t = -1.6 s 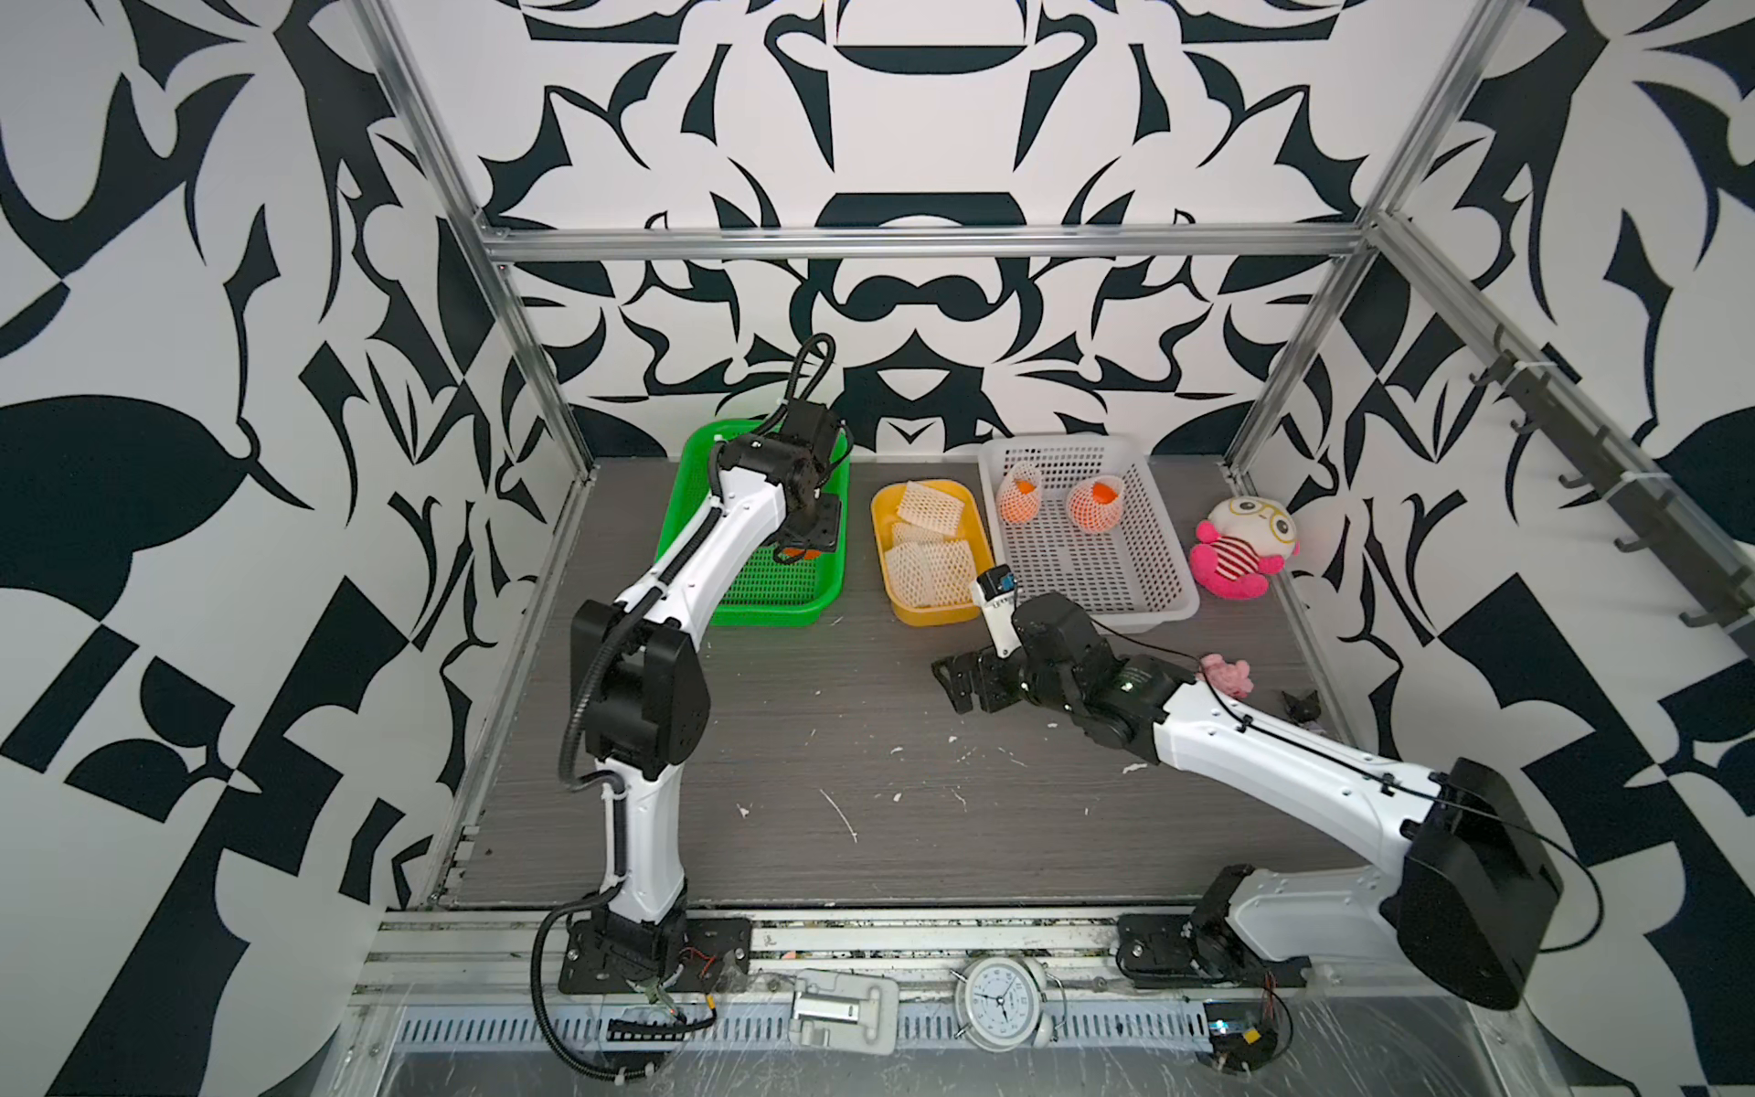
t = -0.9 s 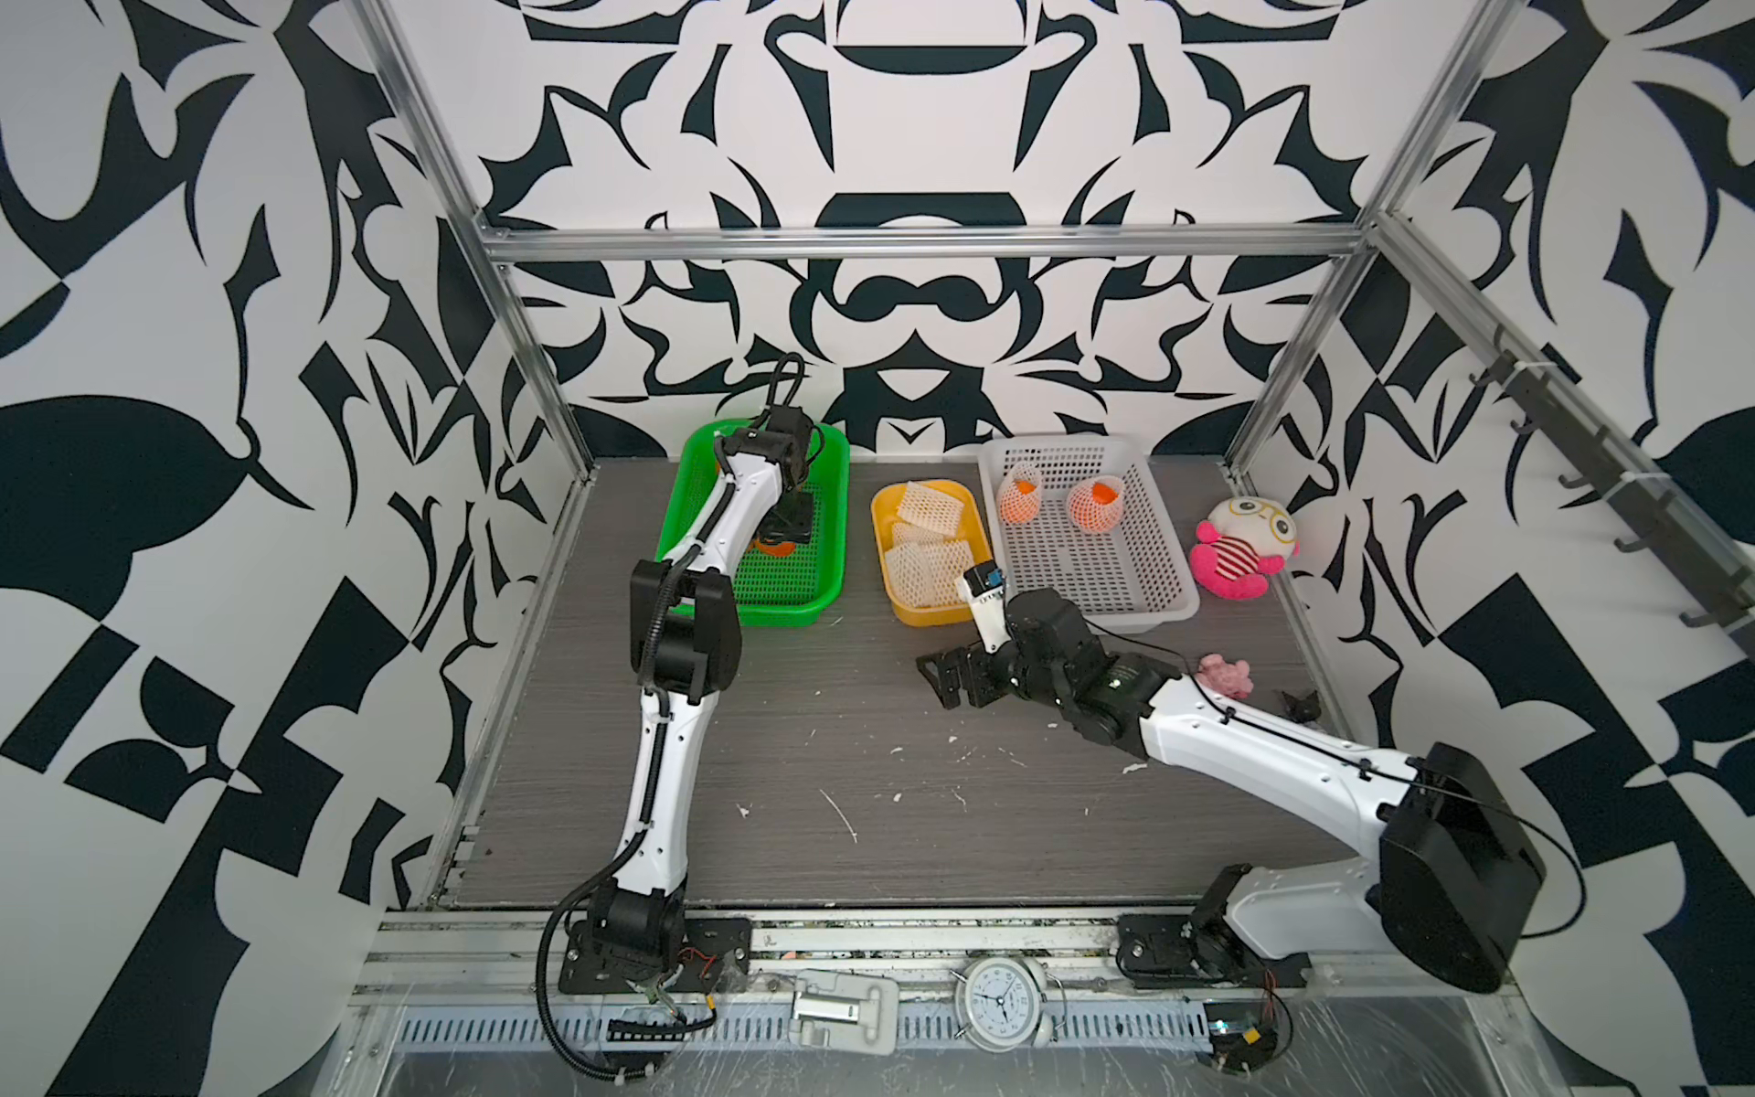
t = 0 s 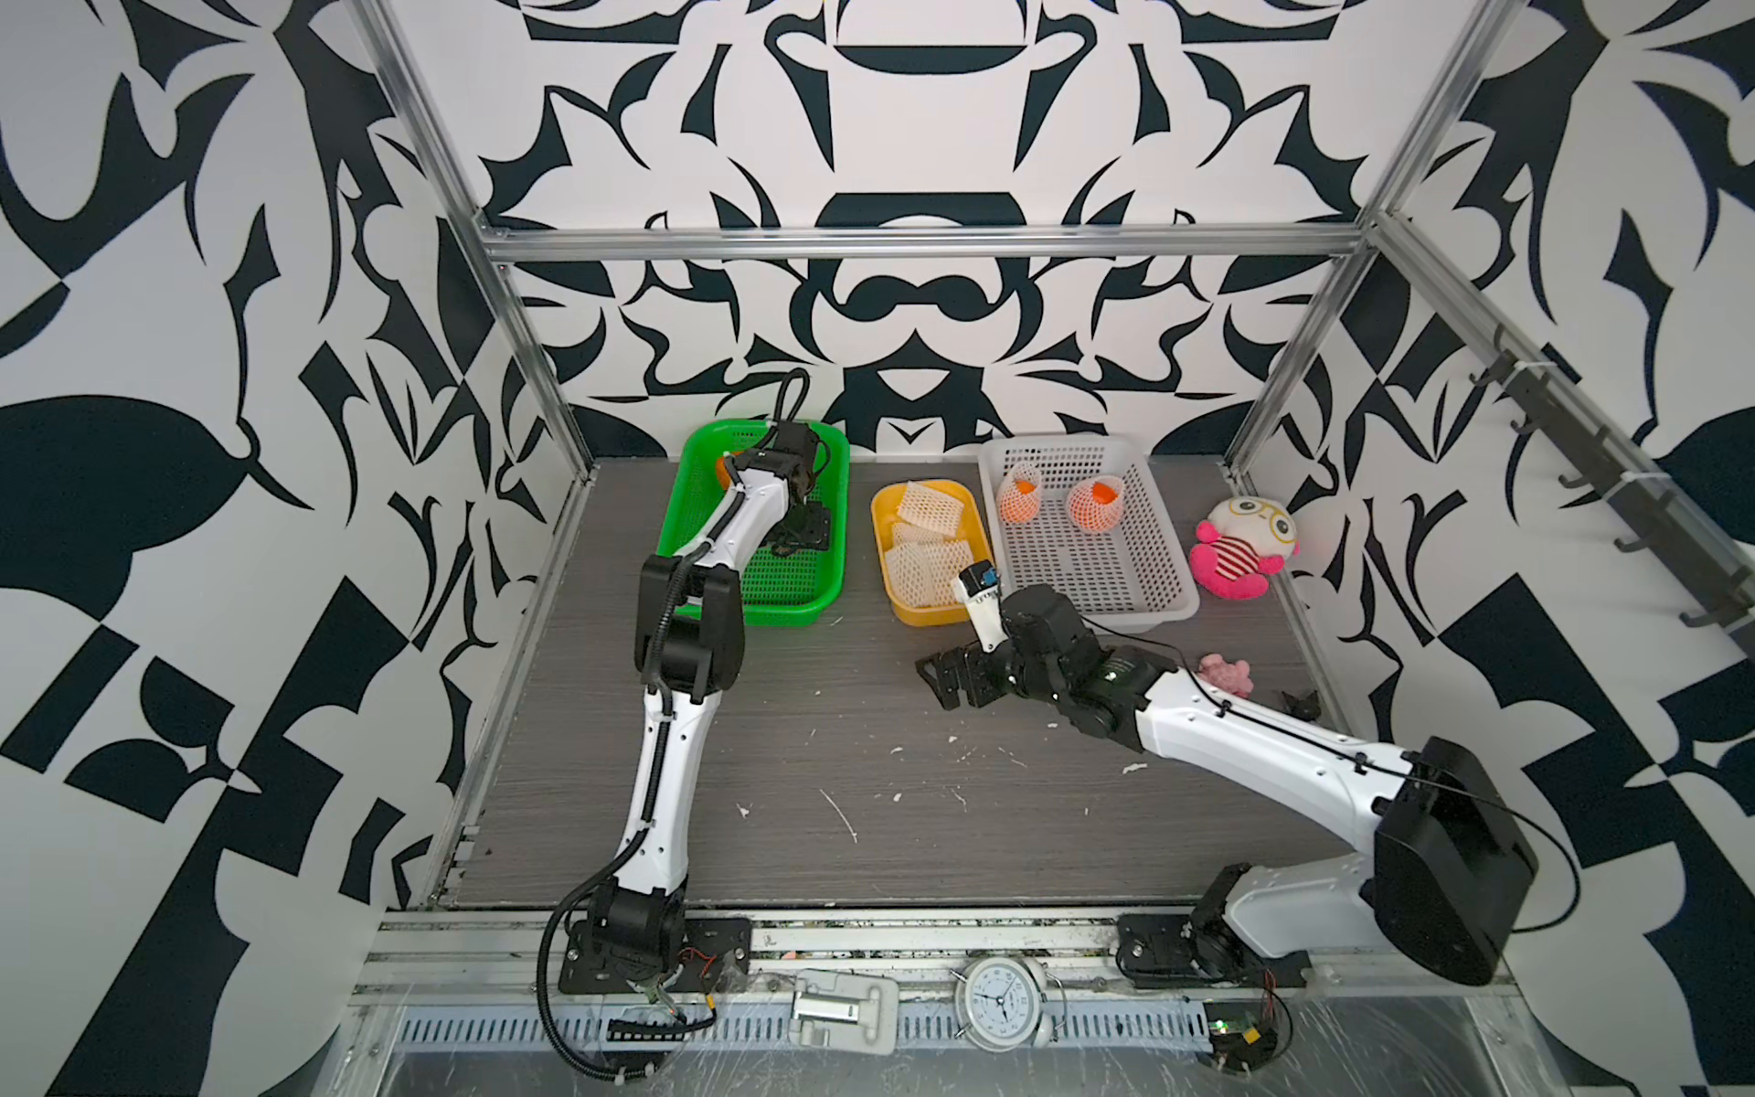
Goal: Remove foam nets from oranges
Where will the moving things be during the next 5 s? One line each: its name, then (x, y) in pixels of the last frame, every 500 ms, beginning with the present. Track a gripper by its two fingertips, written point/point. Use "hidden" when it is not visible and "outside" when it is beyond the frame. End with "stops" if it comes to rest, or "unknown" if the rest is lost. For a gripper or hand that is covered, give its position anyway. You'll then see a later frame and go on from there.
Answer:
orange: (1020, 496) (1020, 496) (1020, 496) (1020, 496) (1020, 496) (1020, 496) (1020, 496) (1020, 496) (1032, 487) (1048, 519) (979, 652)
white foam net: (1020, 496) (1020, 496) (1020, 496) (1020, 496) (1020, 496) (1020, 496) (1020, 496) (1020, 496) (1032, 487) (1048, 519) (979, 652)
robot's left gripper: (765, 539)/(815, 541) (762, 537)/(819, 539) (759, 539)/(822, 540) (817, 579)/(887, 582) (845, 620)/(911, 616) (861, 577)/(920, 564) (866, 579)/(923, 564) (866, 581)/(923, 567) (857, 585)/(915, 569) (850, 604)/(906, 584) (829, 668)/(883, 644)
robot's right gripper: (918, 664)/(974, 638) (917, 659)/(973, 633) (931, 642)/(990, 615) (1032, 578)/(1094, 566) (1037, 547)/(1090, 542) (1000, 489)/(1053, 490) (993, 479)/(1045, 481) (1000, 491)/(1038, 491) (1010, 480)/(1044, 480) (1025, 503)/(1059, 504) (958, 652)/(990, 638)

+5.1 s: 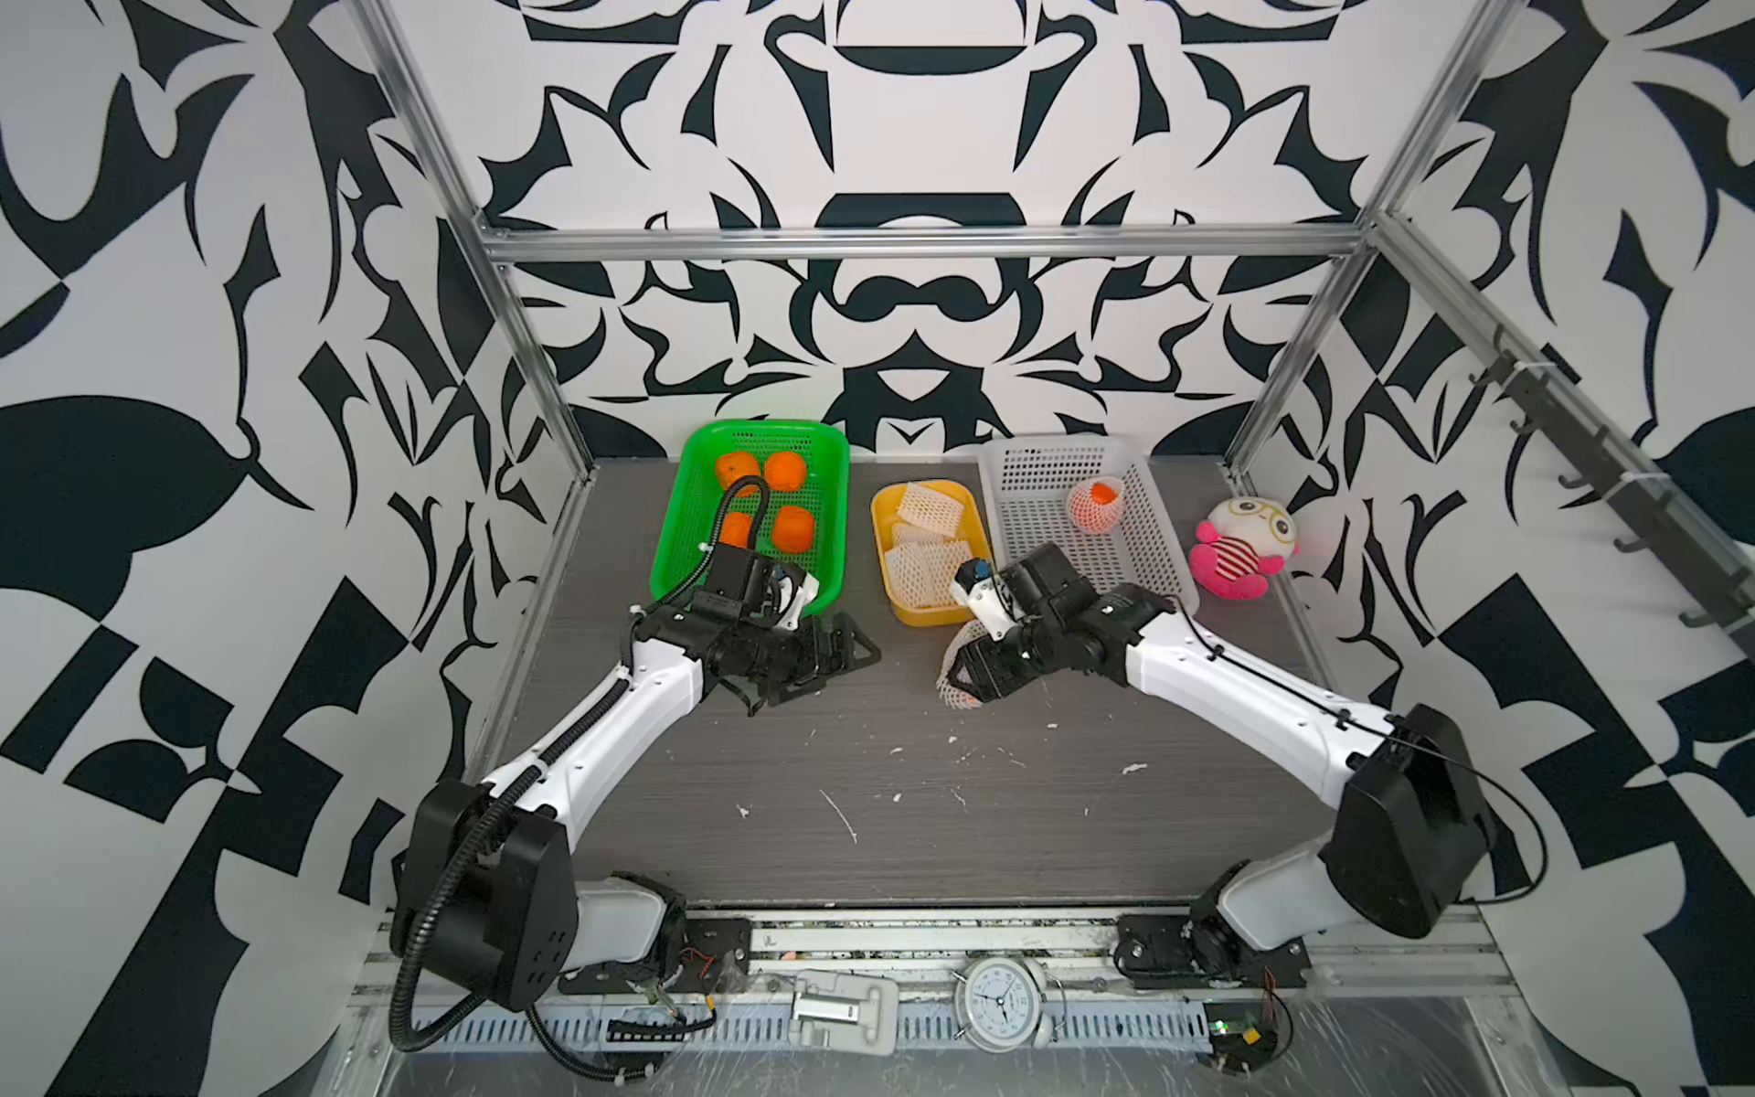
orange: (968, 672) (910, 724) (883, 749) stops
white foam net: (968, 672) (910, 724) (883, 749) (883, 749) (885, 749) (886, 749) (886, 754) (886, 754) (881, 759) (882, 747) (886, 722)
robot's left gripper: (826, 682)/(879, 657) (786, 728)/(834, 691) (783, 729)/(830, 692) (783, 730)/(831, 692) (797, 735)/(844, 699) (842, 741)/(885, 710) (850, 750)/(908, 733) (848, 745)/(905, 731) (840, 732)/(897, 718) (834, 713)/(891, 708) (829, 689)/(884, 701)
robot's right gripper: (950, 674)/(981, 657) (885, 756)/(911, 730) (863, 767)/(891, 736) (858, 765)/(894, 722) (873, 769)/(906, 709) (923, 832)/(933, 755) (910, 802)/(936, 733) (886, 782)/(910, 720) (888, 765)/(898, 738) (885, 756)/(891, 739) (886, 742)/(889, 732)

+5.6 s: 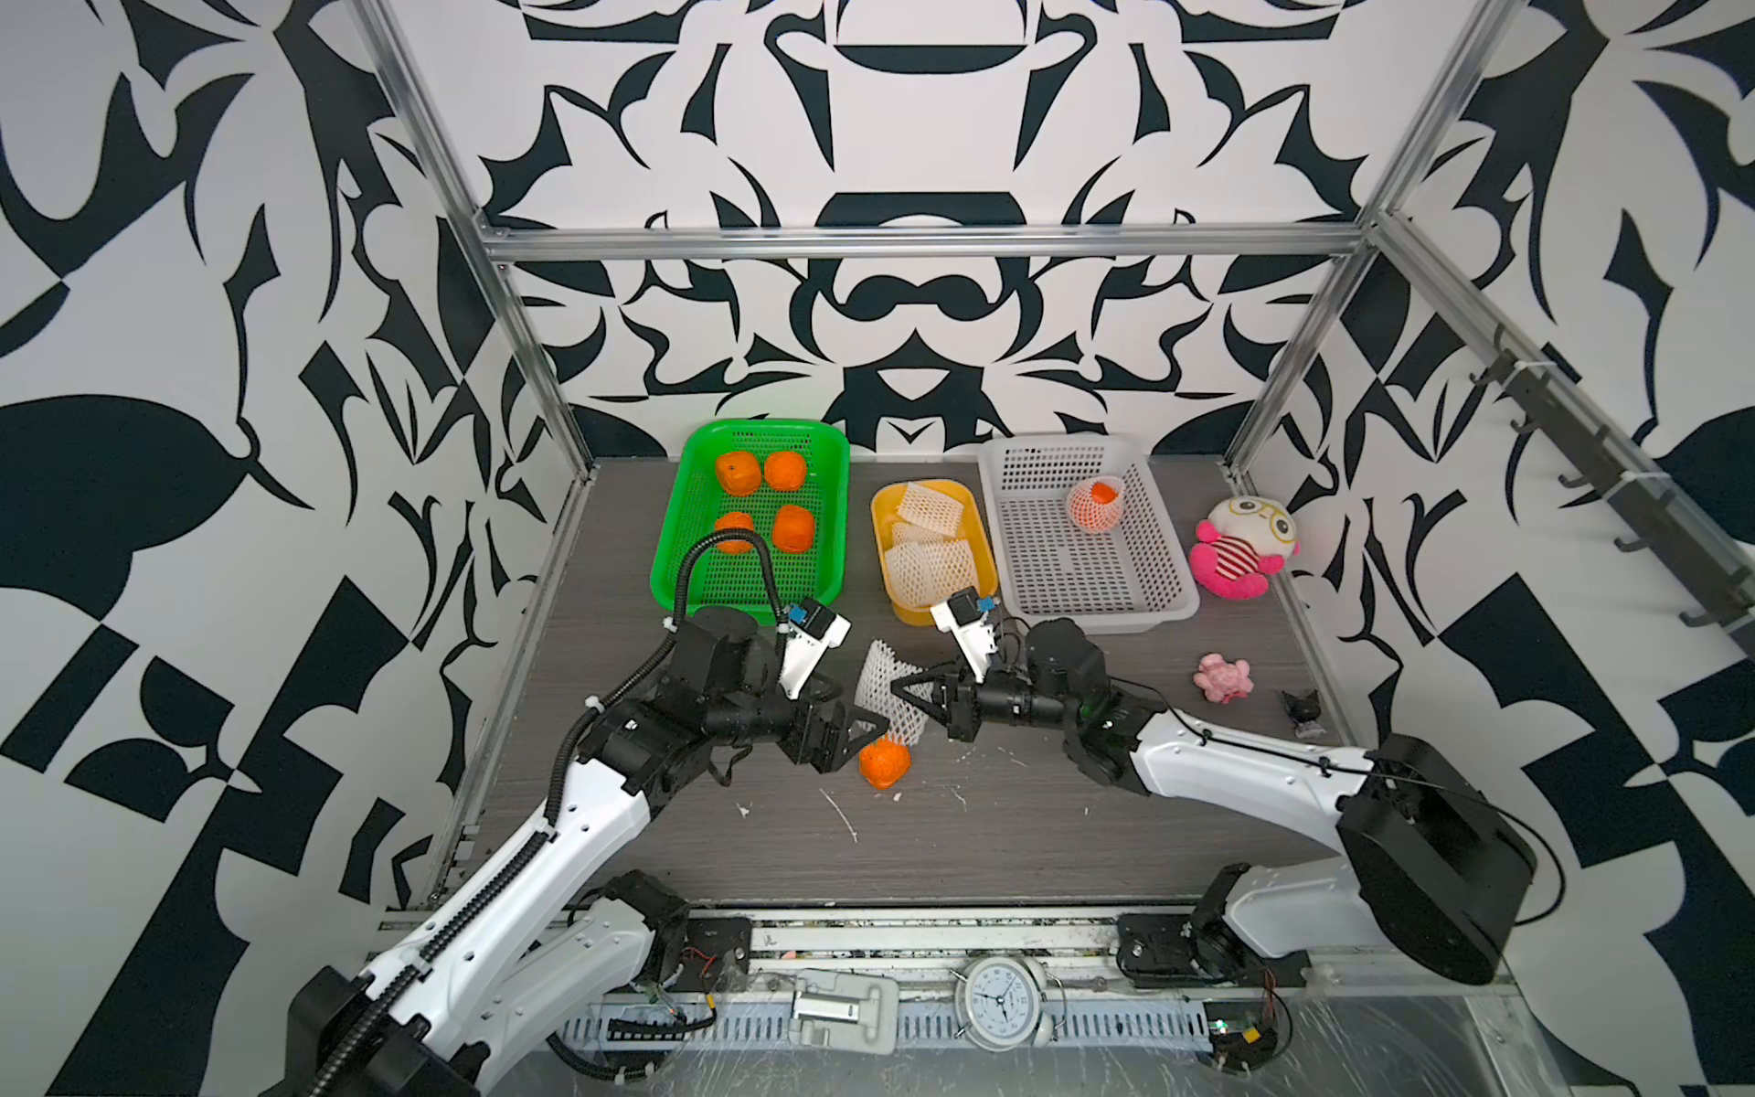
white foam net: (891, 691) (900, 687) (900, 683) (920, 664) (942, 632) (952, 570) (954, 562) (956, 562) (958, 564) (960, 568) hidden
robot's left gripper: (844, 690)/(887, 726) (874, 706)/(916, 741) (895, 706)/(915, 721) (905, 706)/(916, 712) (925, 657)/(938, 657) (933, 592)/(946, 588) (941, 585)/(956, 583) (942, 592)/(959, 592) (938, 563)/(957, 565) (933, 582)/(967, 591) (929, 584)/(982, 601)
robot's right gripper: (898, 688)/(900, 685) (899, 676)/(901, 674) (892, 673)/(894, 672) (897, 670)/(914, 663) (986, 612)/(1029, 600) (993, 605)/(1041, 595) (998, 595)/(1047, 588) stops

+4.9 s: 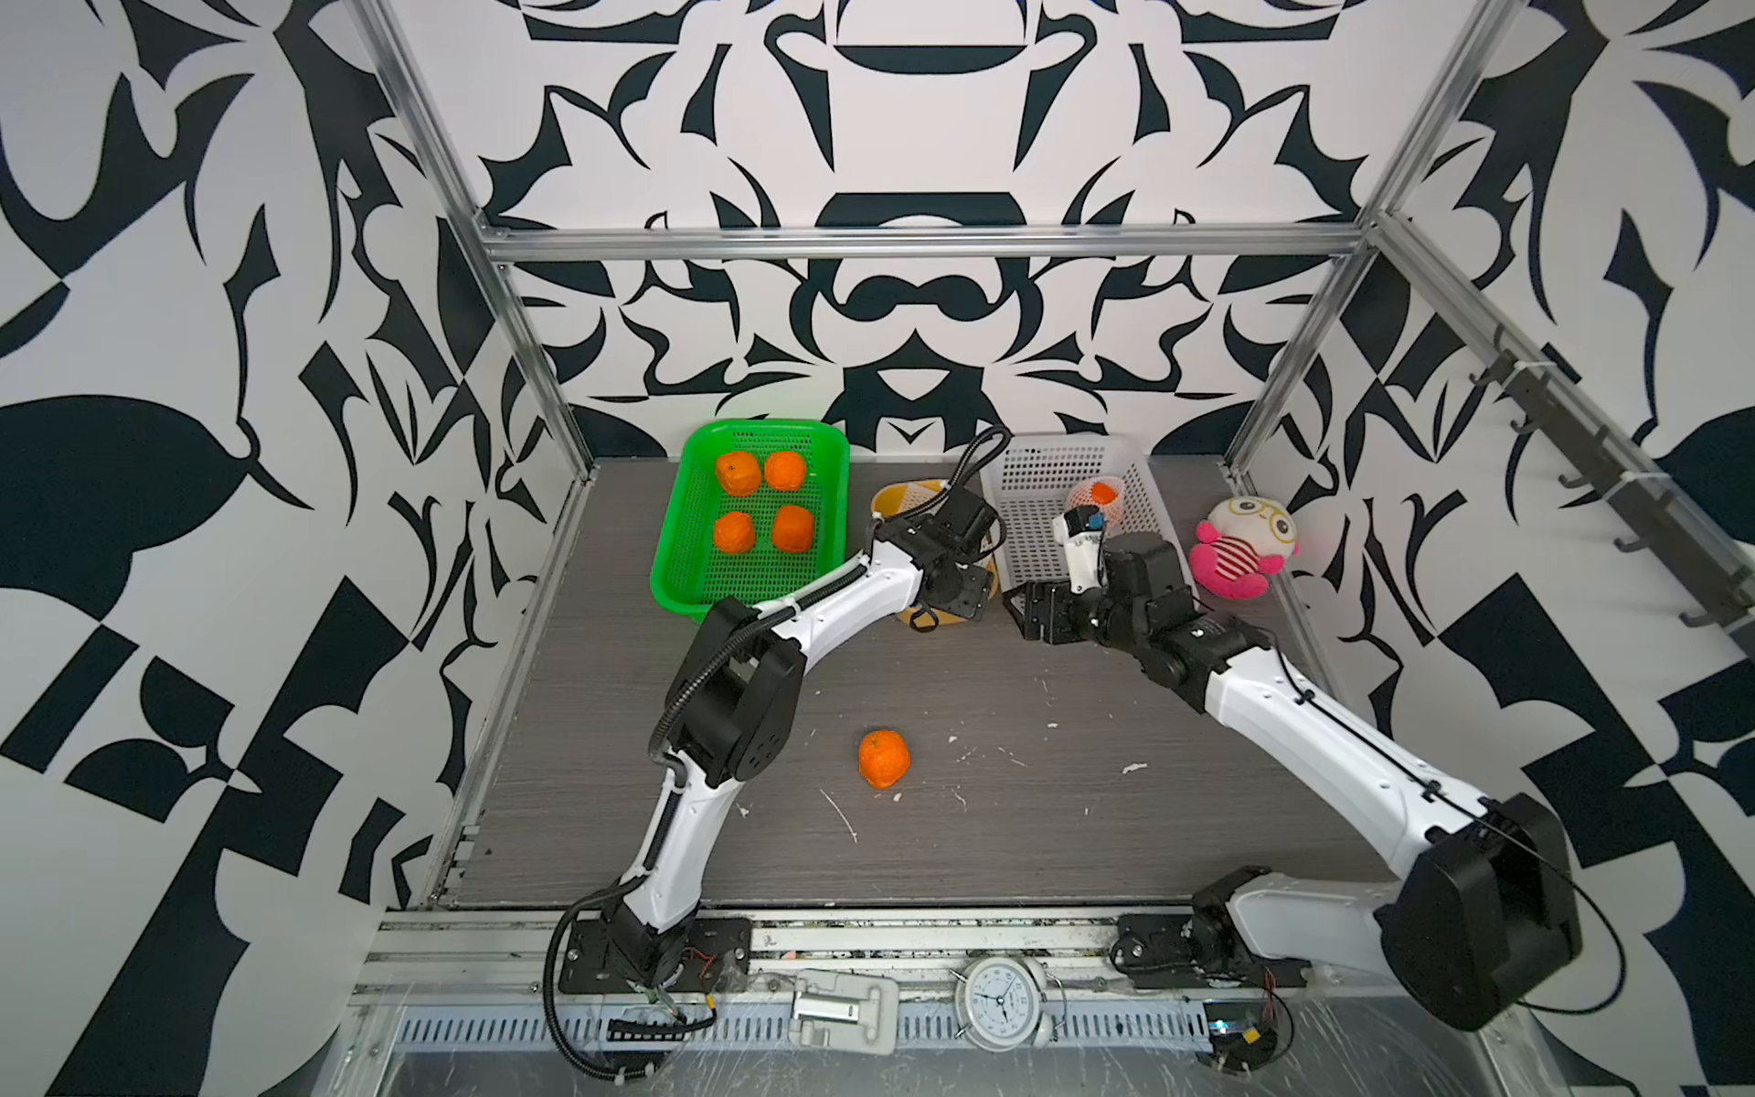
orange: (883, 757) (883, 757) (883, 757) (883, 757) (883, 757) (883, 757) (883, 757) (875, 757) (865, 719) (800, 632) (742, 559)
robot's left gripper: (931, 584)/(978, 599) (928, 581)/(992, 602) (927, 575)/(995, 594) (895, 640)/(966, 657) (881, 678)/(950, 704) (856, 738)/(925, 762) (848, 746)/(914, 765) (856, 756)/(900, 768) (847, 723)/(890, 730) (765, 581)/(808, 576) (722, 562)/(762, 559)
robot's right gripper: (1006, 595)/(1053, 590) (1004, 595)/(1051, 591) (993, 599)/(1040, 591) (968, 659)/(1004, 635) (991, 676)/(1030, 667) (979, 747)/(1032, 732) (968, 745)/(1020, 729) (965, 748)/(1017, 732) (965, 735)/(1016, 711) (940, 695)/(988, 658) (923, 691)/(970, 651)

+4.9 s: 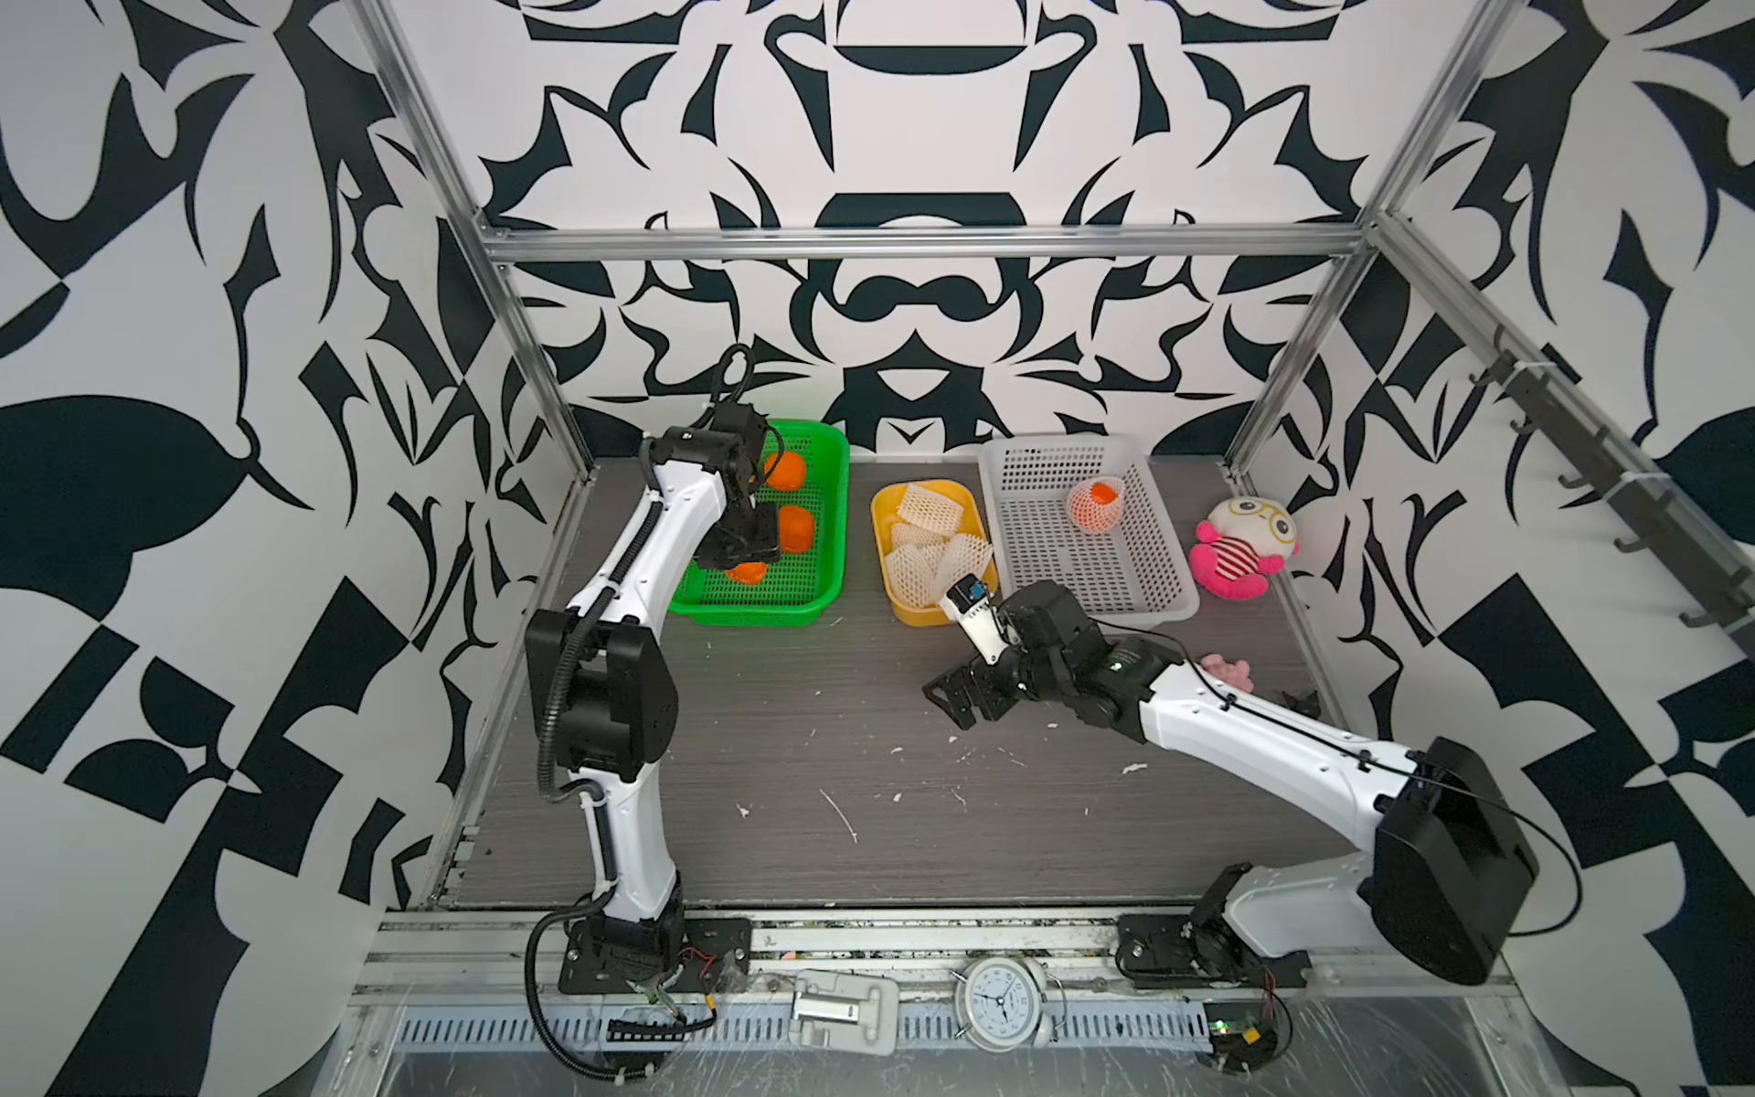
orange: (746, 559) (728, 577) (724, 584) (721, 589) (721, 590) (721, 590) (721, 590) (721, 590) hidden hidden hidden
robot's left gripper: (725, 562)/(766, 559) (709, 579)/(747, 576) (707, 589)/(744, 587) (704, 597)/(741, 595) (698, 601)/(745, 598) (693, 601)/(749, 598) (681, 593)/(749, 591) (689, 570)/(760, 574) (742, 583)/(818, 587) (802, 617)/(874, 615) (829, 617)/(897, 611)
robot's right gripper: (924, 689)/(972, 650) (914, 697)/(956, 657) (912, 693)/(954, 651) (916, 694)/(958, 651) (920, 690)/(963, 646) (920, 690)/(963, 646) (922, 691)/(967, 646) (940, 675)/(989, 630) (991, 624)/(1052, 597) (1048, 565)/(1116, 555) (1085, 528)/(1148, 530)

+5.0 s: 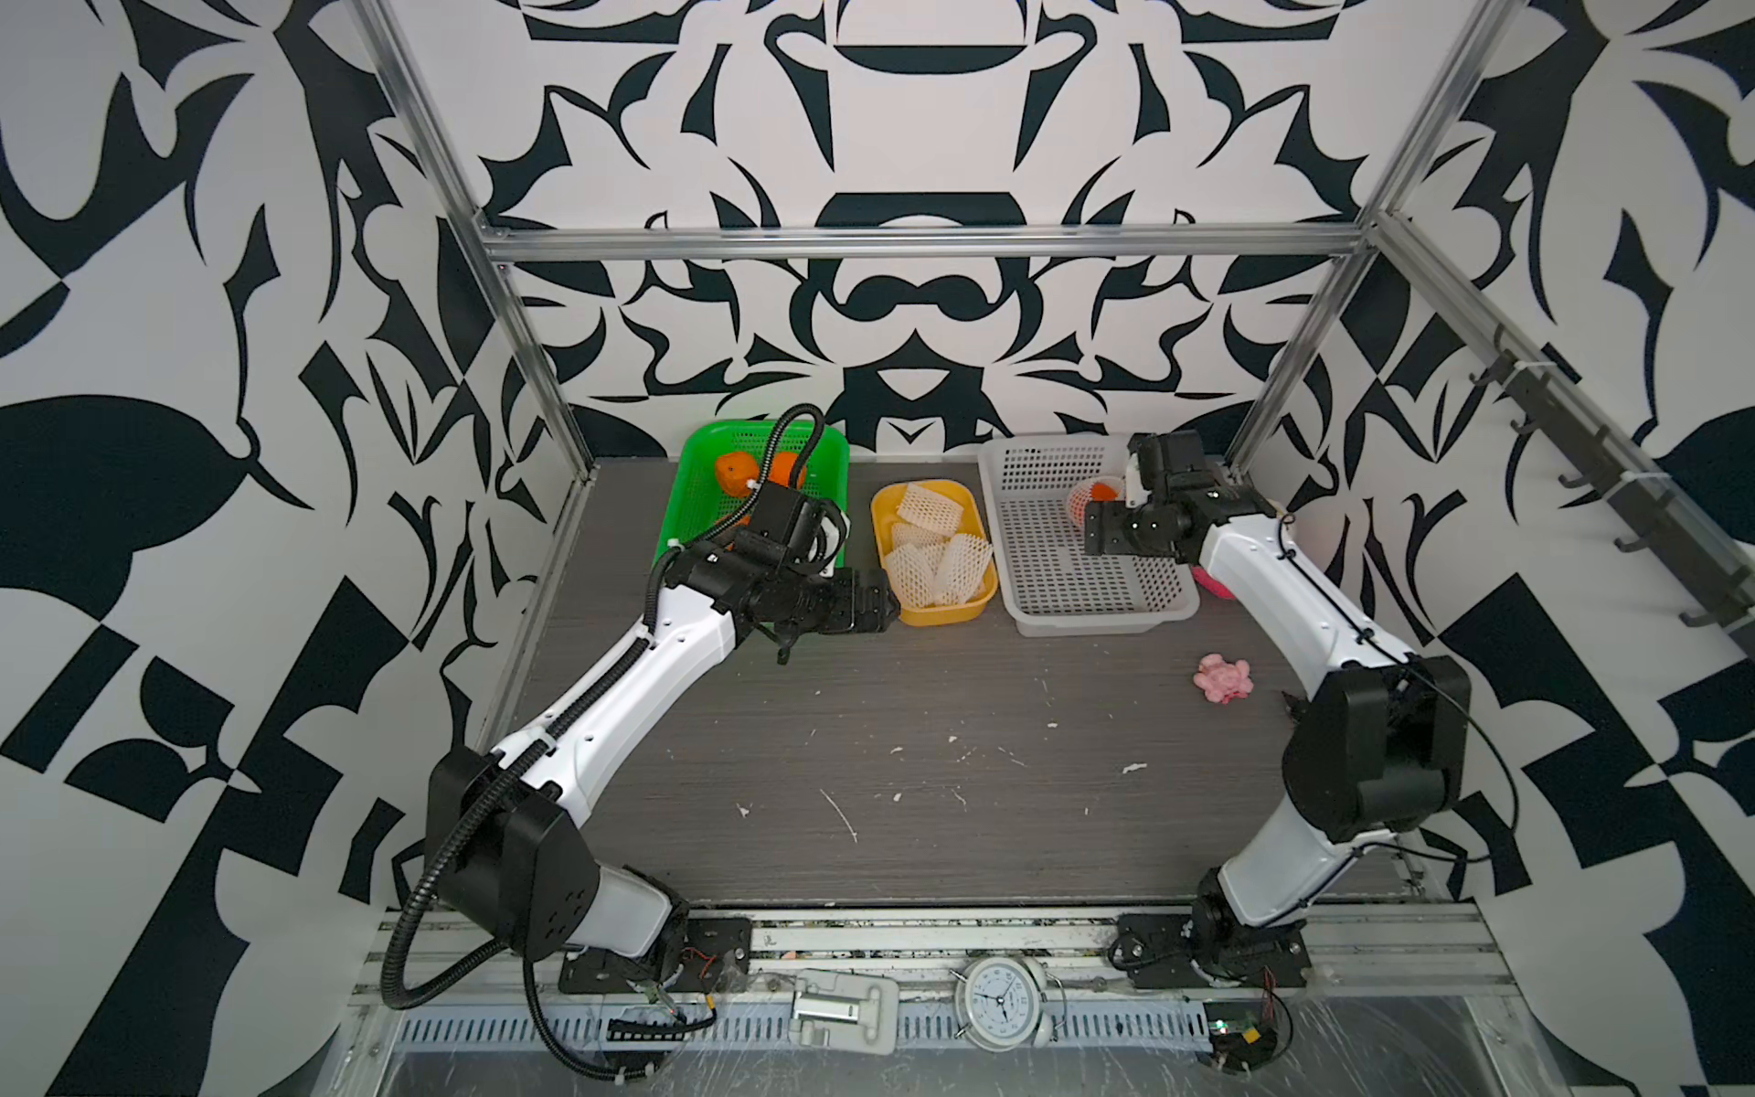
orange in white foam net: (1094, 505) (1094, 505) (1094, 505) (1094, 505) (1094, 505) (1099, 498) (1094, 522) (1072, 587) (1009, 688) (966, 728) (947, 743)
robot's left gripper: (831, 616)/(898, 610) (840, 614)/(906, 605) (844, 617)/(909, 606) (850, 620)/(913, 609) (851, 620)/(915, 609) (852, 620)/(915, 609) (861, 642)/(922, 629) (849, 700)/(909, 684) (836, 753)/(896, 736) (819, 774)/(880, 756) (813, 777)/(874, 758)
robot's right gripper: (1087, 526)/(1149, 528) (1081, 500)/(1136, 504) (1075, 493)/(1130, 496) (1067, 488)/(1121, 490) (1061, 502)/(1110, 505) (1067, 493)/(1111, 496) (1069, 523)/(1114, 521) (1052, 593)/(1101, 581) (987, 703)/(1031, 681) (931, 753)/(972, 729) (924, 766)/(968, 741)

